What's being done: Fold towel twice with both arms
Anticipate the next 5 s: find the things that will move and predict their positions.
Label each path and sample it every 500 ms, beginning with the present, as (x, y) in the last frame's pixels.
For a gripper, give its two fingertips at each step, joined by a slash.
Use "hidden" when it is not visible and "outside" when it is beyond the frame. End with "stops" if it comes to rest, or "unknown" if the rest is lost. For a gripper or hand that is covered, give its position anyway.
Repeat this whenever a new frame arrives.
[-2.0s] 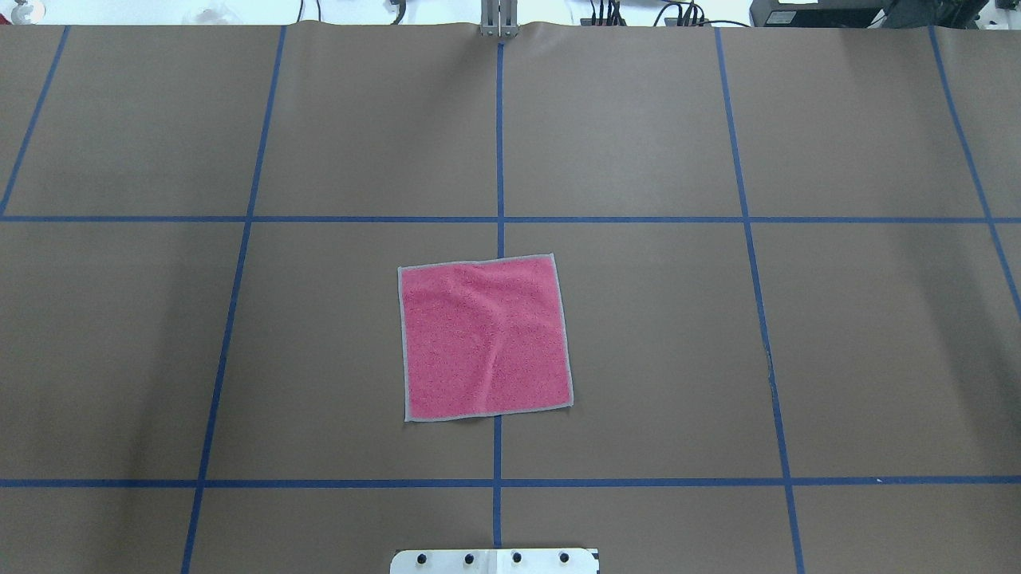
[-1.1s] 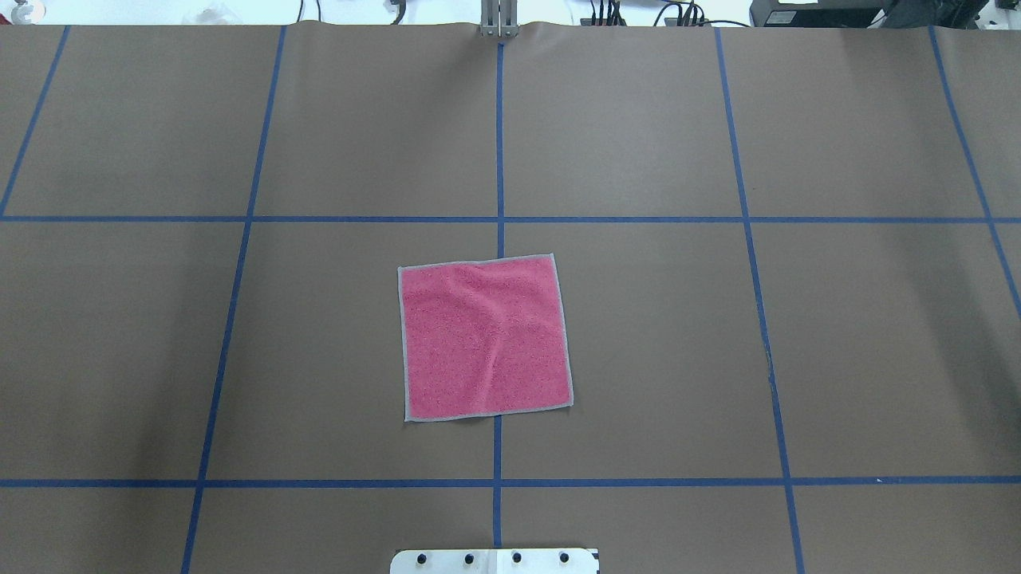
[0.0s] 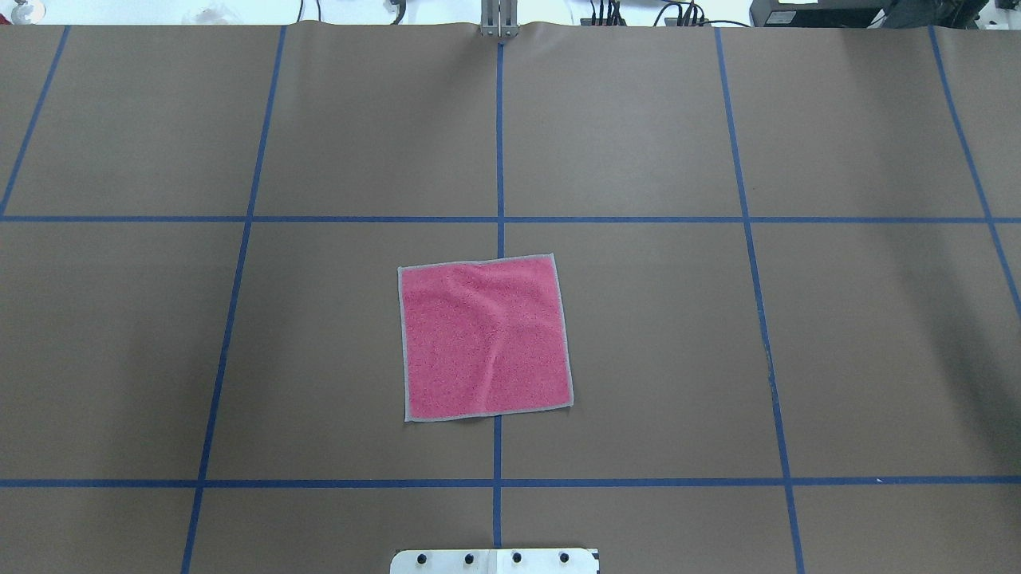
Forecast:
robot's left gripper: outside outside (71, 182)/(122, 184) (231, 272)/(284, 256) (310, 334)/(361, 312) (367, 400)/(417, 372) (397, 420)/(437, 395) (399, 420)/(435, 398) (400, 420)/(434, 400) (404, 419)/(433, 401) (415, 414)/(430, 405)
robot's right gripper: outside (971, 166)/outside (867, 173)/(924, 182) (797, 201)/(852, 224) (712, 248)/(763, 283) (653, 278)/(697, 320) (639, 286)/(683, 329) (638, 289)/(682, 331) stops

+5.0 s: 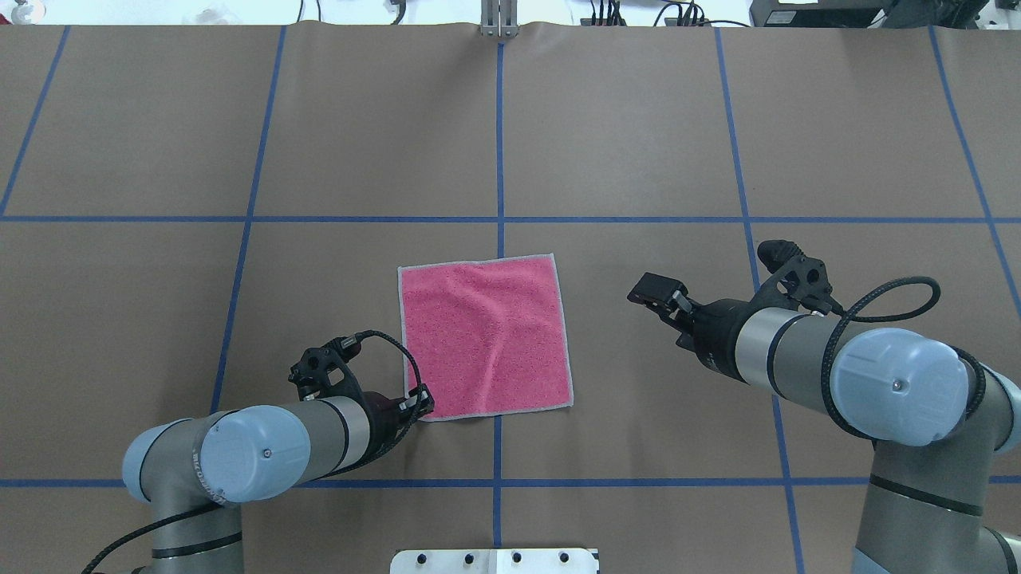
robot's right gripper: (634, 294)/(678, 336) (632, 299)/(677, 340) (593, 311)/(637, 348) (553, 331)/(594, 367) (551, 376)/(589, 405) (554, 395)/(590, 421) (558, 396)/(587, 417) (560, 393)/(584, 410) (560, 394)/(578, 407) stops

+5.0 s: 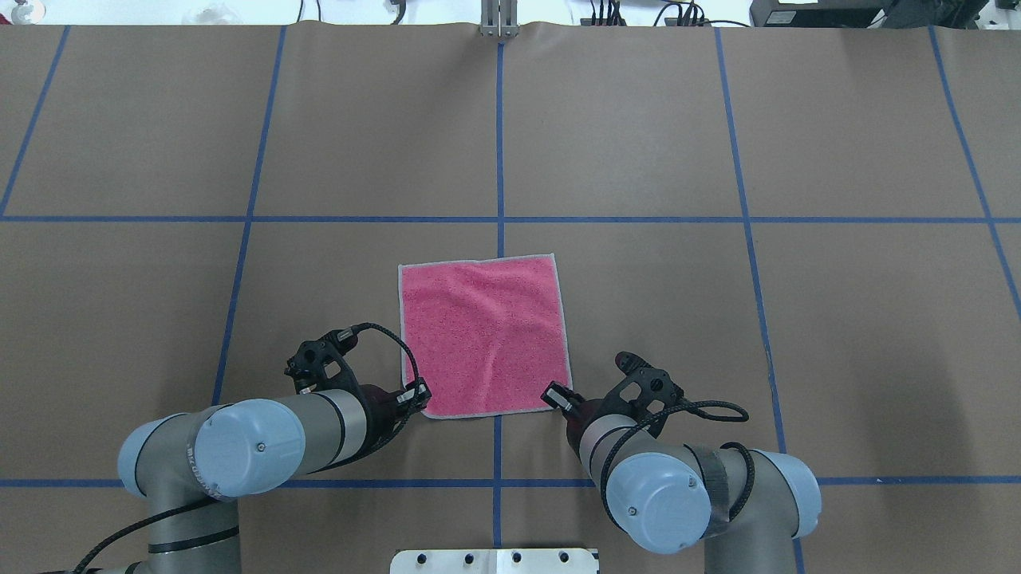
pink and grey towel: (485, 338) (484, 335) (483, 332) (490, 342) (495, 338) (493, 320) (494, 311) (493, 306) stops
robot's left gripper: (421, 402)/(421, 402) (421, 402)/(422, 402) (424, 397)/(424, 396) (426, 396)/(426, 395) (420, 376)/(421, 376) (419, 352)/(419, 352) (427, 320)/(427, 320) (418, 302)/(418, 302) (422, 295)/(422, 295) (418, 283)/(419, 283) (414, 280)/(414, 280)
robot's right gripper: (563, 393)/(577, 403) (568, 393)/(568, 394) (568, 376)/(568, 376) (568, 387)/(568, 387) (573, 383)/(573, 384) (579, 342)/(579, 342) (578, 305)/(579, 306) (578, 287)/(578, 288) (572, 284)/(572, 284) (570, 277)/(570, 277) (573, 273)/(573, 274)

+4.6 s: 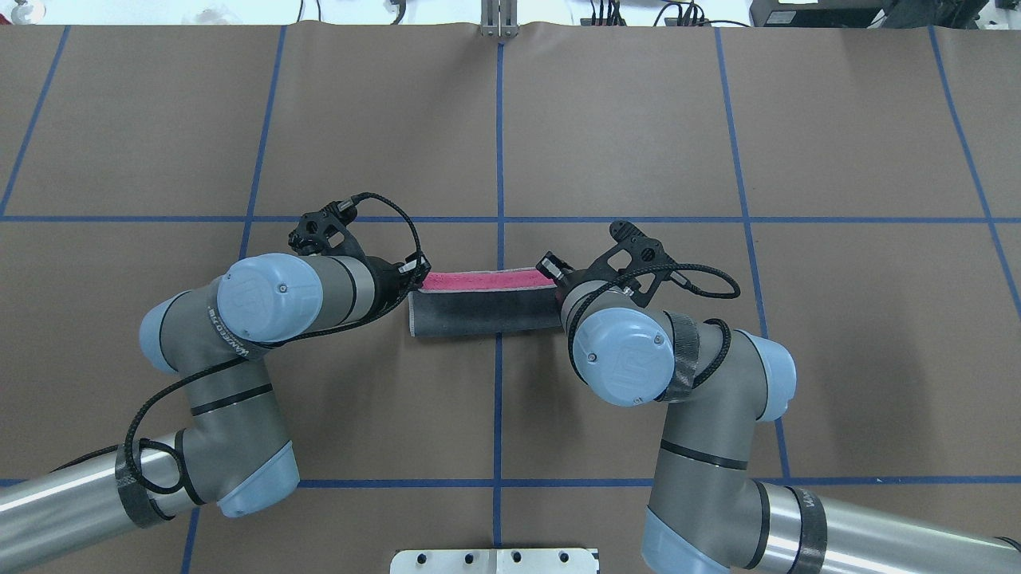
robot's left gripper: (417, 282)/(417, 282) (414, 280)/(414, 280) (399, 286)/(431, 268) (390, 289)/(439, 263) (397, 283)/(447, 260) (381, 299)/(429, 277) (388, 320)/(430, 294) (404, 326)/(430, 307) (412, 324)/(427, 313) stops
robot's right gripper: (571, 276)/(571, 276) (573, 273)/(573, 273) (559, 248)/(576, 261) (556, 214)/(606, 247) (593, 185)/(647, 213) (665, 152)/(724, 171) (732, 146)/(793, 153) (750, 146)/(811, 152) stops

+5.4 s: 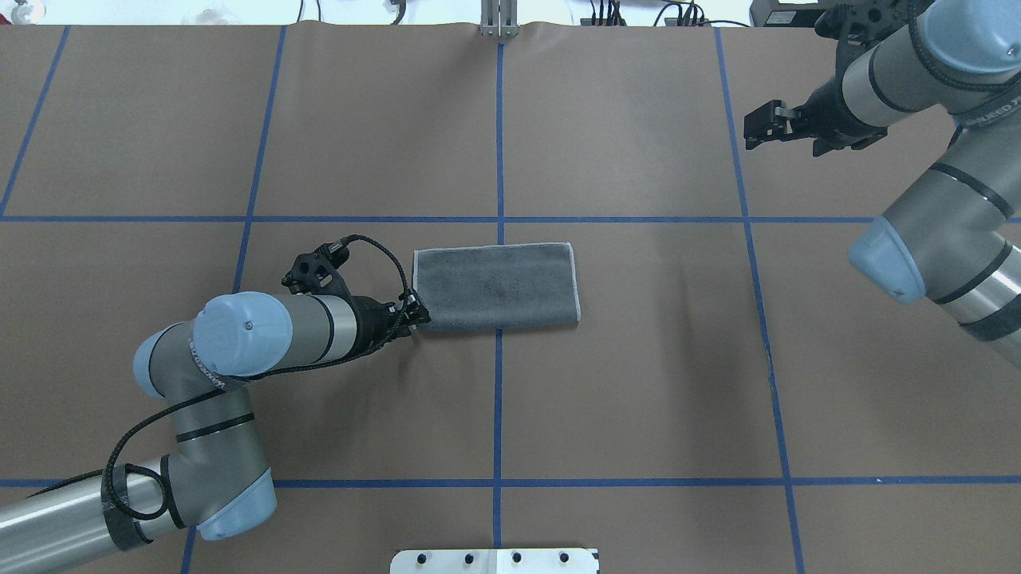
pink and grey towel: (496, 289) (489, 290) (482, 291) (470, 292) (436, 297) (447, 298) (464, 295) (474, 293) stops
robot's left gripper: (409, 328)/(427, 315) (413, 327)/(425, 318) (418, 322)/(419, 322) (391, 319)/(392, 318) (355, 313)/(356, 312) (395, 302)/(395, 302) (450, 291)/(451, 290) (485, 293)/(486, 293) (496, 299)/(496, 298) (499, 307)/(500, 307) (489, 315)/(516, 306)

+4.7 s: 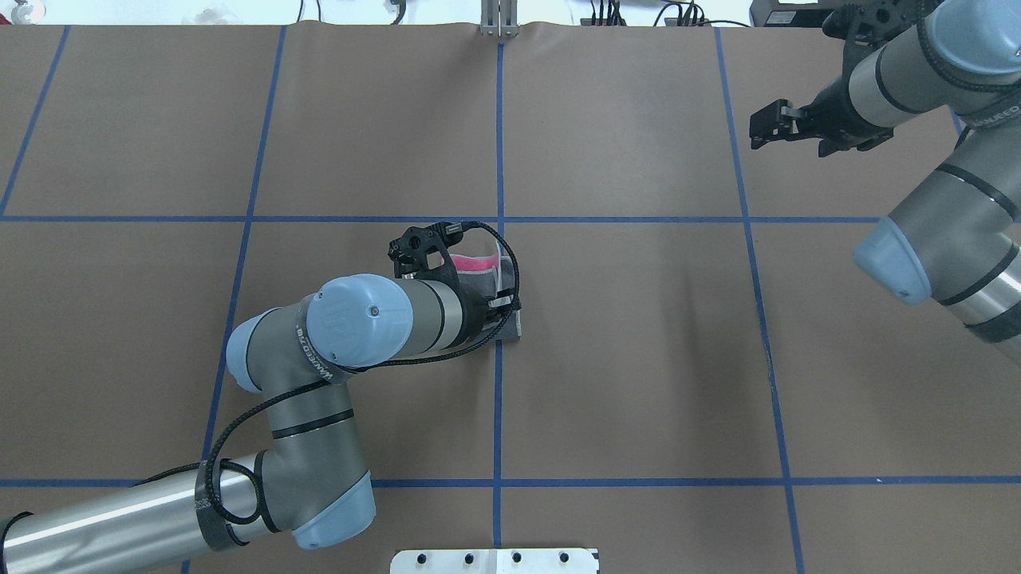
robot's left gripper: (500, 310)/(502, 310) (480, 316)/(525, 302) (439, 287)/(497, 276) (277, 232)/(340, 242) (38, 166)/(102, 192) outside outside outside outside outside outside
robot's right gripper: (755, 144)/(816, 151) (754, 144)/(816, 150) (780, 134)/(842, 138) (908, 138)/(972, 132) outside outside outside outside outside outside outside

